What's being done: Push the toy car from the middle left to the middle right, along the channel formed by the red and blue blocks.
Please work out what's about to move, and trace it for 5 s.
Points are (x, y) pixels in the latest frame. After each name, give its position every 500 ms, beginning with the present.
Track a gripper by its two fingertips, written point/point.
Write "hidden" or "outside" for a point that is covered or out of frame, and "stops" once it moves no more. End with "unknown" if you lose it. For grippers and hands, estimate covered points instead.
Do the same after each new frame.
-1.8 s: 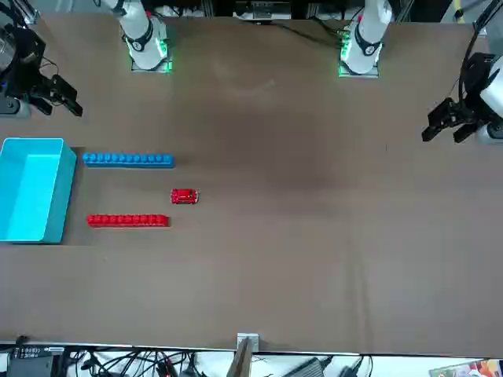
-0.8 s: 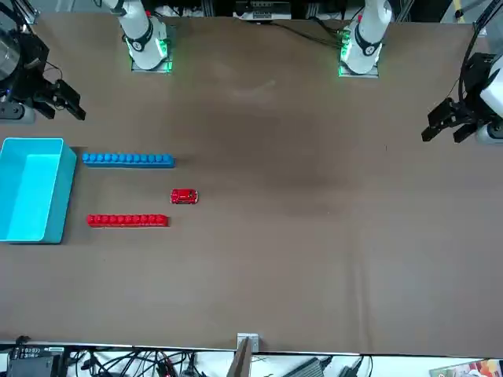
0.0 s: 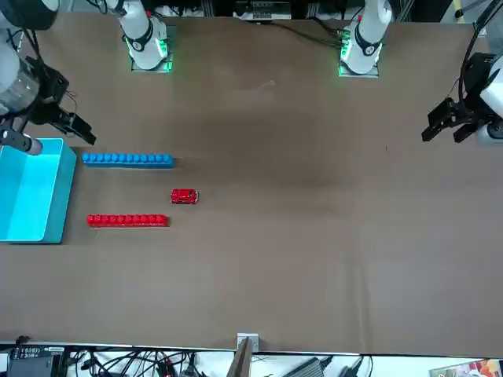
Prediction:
left gripper: (94, 143)/(67, 134) (112, 163)/(91, 151) (126, 177)/(111, 163) (137, 191)/(126, 177) (144, 203)/(136, 188) (153, 208)/(149, 192) (161, 209)/(159, 192) (166, 209)/(165, 192) (171, 210)/(171, 192) stops

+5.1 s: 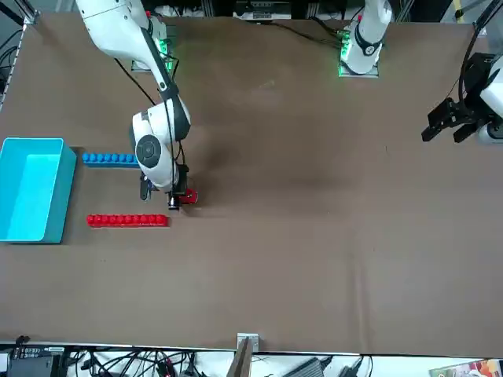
red toy car: (185, 196) (185, 197) (188, 197) (191, 198) (195, 198) (201, 198) (208, 198) (214, 199) (216, 199) (211, 200) (166, 200)
left gripper: (174, 209)/(175, 191) (174, 208)/(175, 192) (178, 208)/(178, 192) (181, 208)/(181, 192) (184, 208)/(185, 192) (192, 208)/(192, 192) (198, 208)/(199, 192) (205, 208)/(206, 192) (207, 208)/(208, 193) (210, 209)/(211, 193) (211, 212)/(211, 194)

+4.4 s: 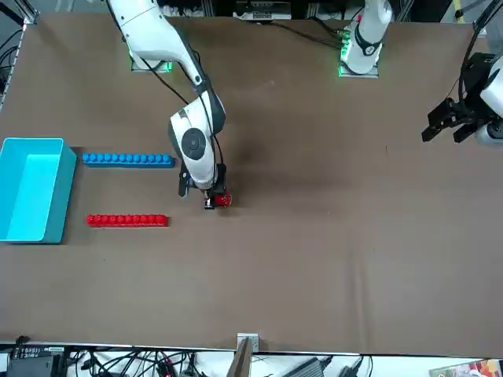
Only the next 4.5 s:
red toy car: (219, 200) (173, 200) (128, 201) (83, 202) stops
left gripper: (210, 209)/(211, 193) (211, 211)/(211, 194) (212, 214)/(212, 195) (213, 216)/(212, 196) (184, 208)/(175, 192) (150, 193)/(132, 180) (114, 175)/(87, 169) (93, 154)/(63, 153) (80, 132)/(48, 131) (73, 121)/(41, 121)

